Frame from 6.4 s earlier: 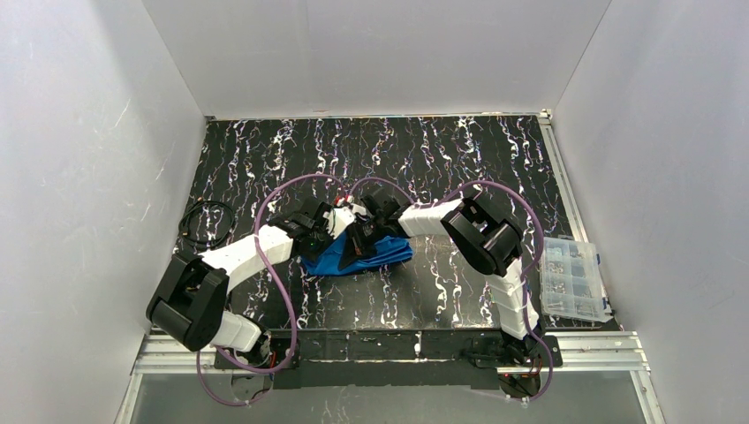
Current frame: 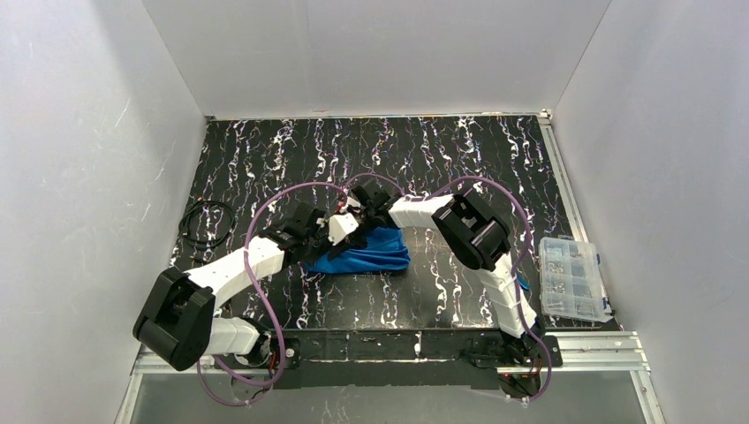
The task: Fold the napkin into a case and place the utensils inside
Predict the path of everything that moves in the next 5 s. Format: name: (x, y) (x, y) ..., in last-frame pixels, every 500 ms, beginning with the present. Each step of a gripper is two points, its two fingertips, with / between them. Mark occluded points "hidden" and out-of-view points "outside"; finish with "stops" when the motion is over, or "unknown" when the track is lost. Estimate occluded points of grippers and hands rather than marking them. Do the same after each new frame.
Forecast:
right gripper: (341, 245)/(348, 248) (339, 240)/(346, 244) (338, 236)/(345, 241) (337, 232)/(343, 237) (336, 227)/(342, 233) (335, 231)/(341, 237) (334, 238)/(339, 244) (334, 244)/(338, 251) (333, 251)/(337, 258) (332, 258)/(336, 265) (331, 265)/(334, 272)

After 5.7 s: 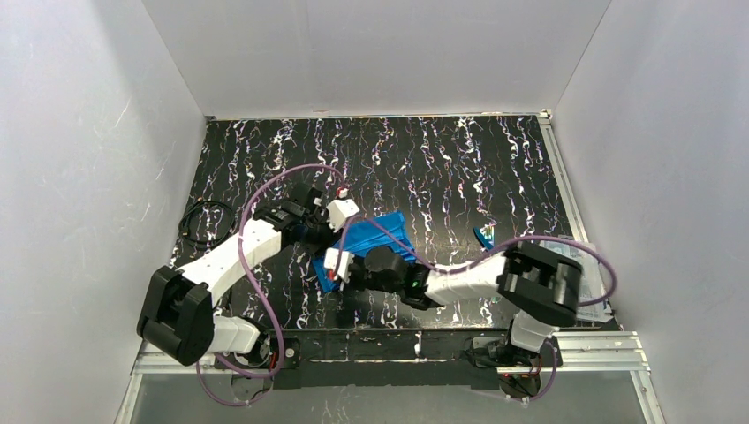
left gripper: (332, 244)/(325, 248) (335, 268)/(329, 273) (338, 283)/(333, 289) (340, 284)/(335, 291) (330, 285)/(324, 293) (322, 292)/(314, 300) (328, 291)/(318, 299) (333, 282)/(323, 290) (336, 269)/(328, 278) (336, 267)/(329, 276) (335, 264)/(329, 272)
right gripper: (330, 274)/(332, 282) (360, 236)/(365, 244) (381, 222)/(388, 229) (391, 234)/(398, 240) (386, 231)/(394, 238) (358, 238)/(367, 245) (348, 252)/(356, 257) stops

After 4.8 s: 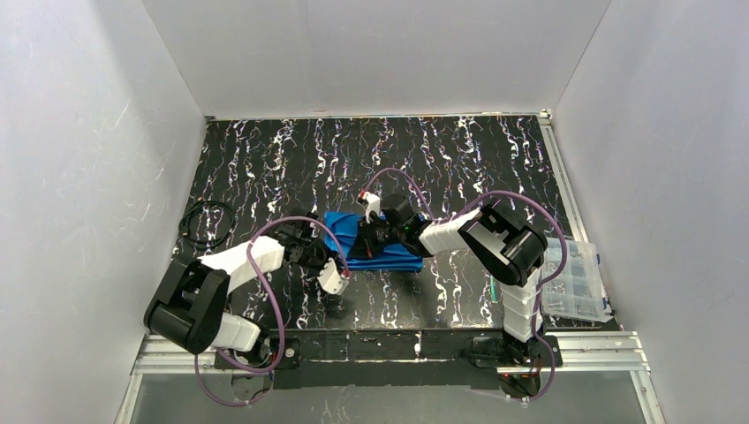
blue cloth napkin: (371, 244) (370, 247) (366, 249) (364, 249) (365, 249) (365, 249) (366, 249) (366, 250) (360, 253) stops
left gripper: (336, 266)/(329, 274) (334, 264)/(328, 271) (333, 263)/(327, 270) (331, 261)/(325, 268) (329, 261)/(324, 269) (328, 262)/(322, 269) (328, 261)/(322, 268) (327, 261)/(321, 268) (318, 257)/(312, 262) (316, 247)/(309, 251) (319, 248)/(312, 252)
right gripper: (350, 254)/(357, 259) (355, 241)/(369, 252) (361, 246)/(379, 262) (358, 272)/(376, 292) (343, 290)/(362, 317) (340, 288)/(352, 309) (339, 285)/(349, 306) (338, 281)/(348, 300) stops

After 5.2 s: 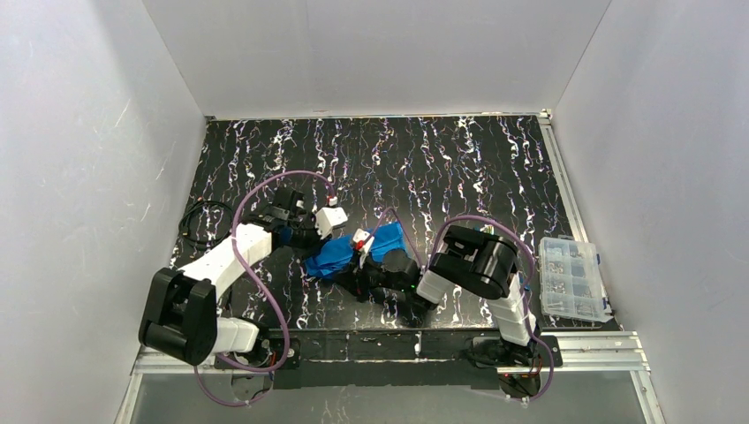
right gripper: (335, 278)/(353, 296) (337, 269)/(350, 281) (338, 262)/(347, 270) stops

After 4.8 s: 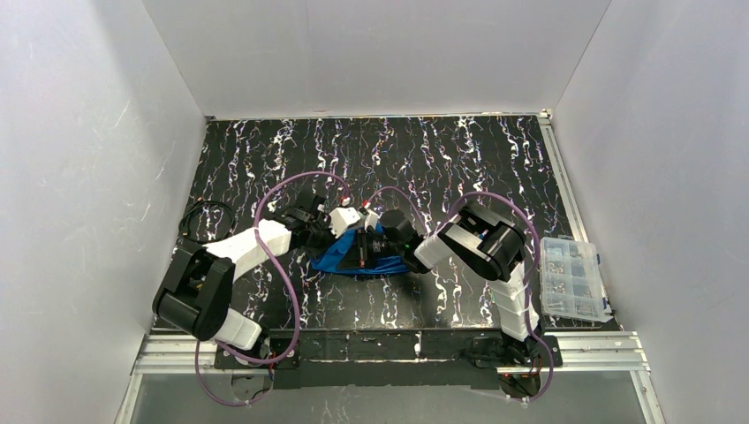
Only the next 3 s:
left gripper: (331, 245)/(324, 249) (330, 236)/(318, 244) (335, 228)/(315, 244) (348, 228)/(322, 252) (351, 236)/(330, 257) (340, 239)/(325, 252) (330, 246)/(321, 251)

